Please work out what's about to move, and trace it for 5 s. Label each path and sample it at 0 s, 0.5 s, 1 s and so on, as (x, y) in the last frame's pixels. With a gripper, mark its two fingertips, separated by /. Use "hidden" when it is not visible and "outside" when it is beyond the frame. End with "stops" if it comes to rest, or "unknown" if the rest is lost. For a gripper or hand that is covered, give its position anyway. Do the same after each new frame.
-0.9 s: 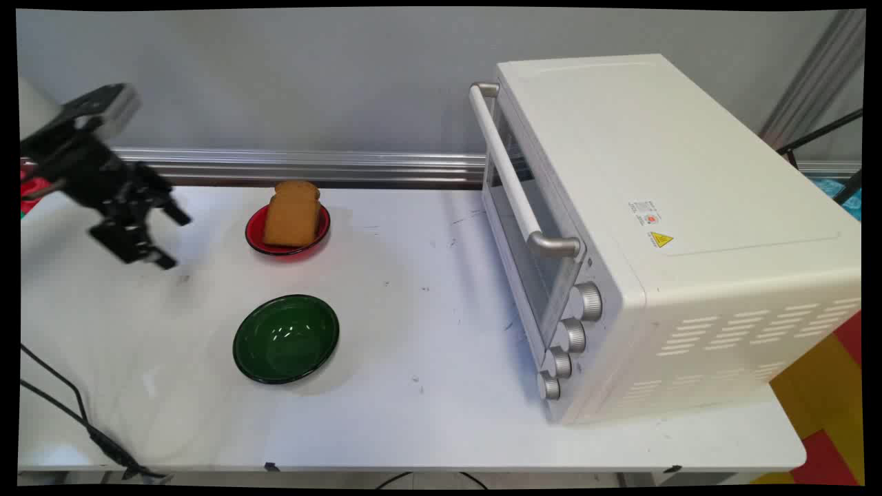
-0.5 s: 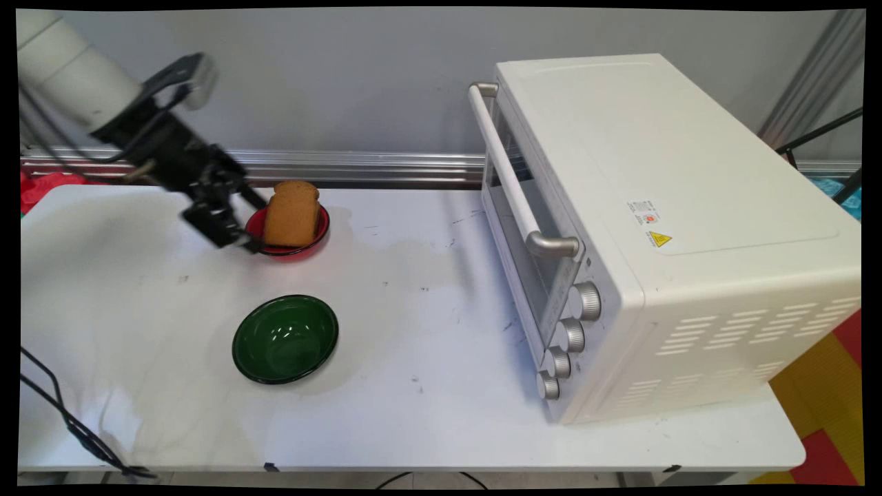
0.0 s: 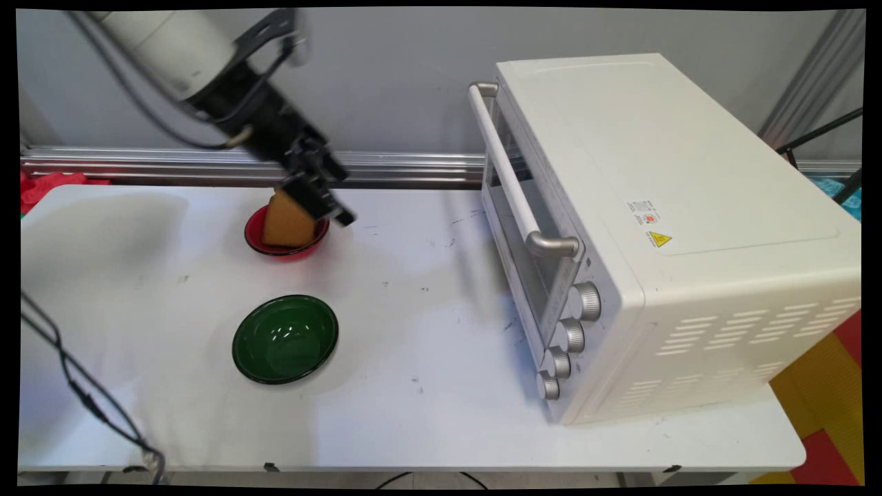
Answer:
black robot gripper: (349, 220)/(343, 176) (414, 178)/(402, 135) (437, 159)/(425, 115) (446, 152)/(434, 108) (452, 150)/(441, 107) (462, 148)/(451, 105) (474, 143)/(464, 105) (489, 135)/(479, 108) (504, 135)/(496, 119) (516, 143)/(510, 133) (514, 154)/(509, 145)

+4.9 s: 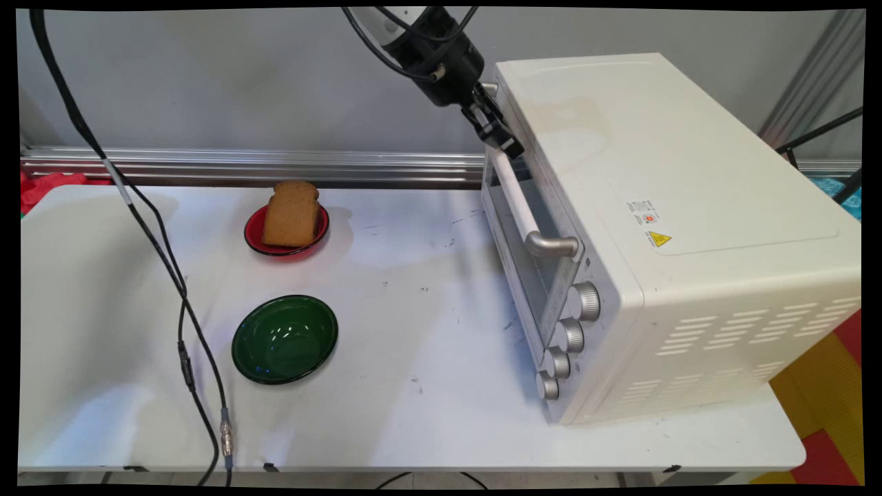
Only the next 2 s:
glass oven door with white handle: (524, 218) (511, 220) (493, 224) (476, 231) (460, 239)
black robot gripper: (517, 153)/(511, 143) (496, 162)/(492, 153) (465, 175)/(460, 166) (435, 192)/(431, 183) (411, 215)/(408, 204)

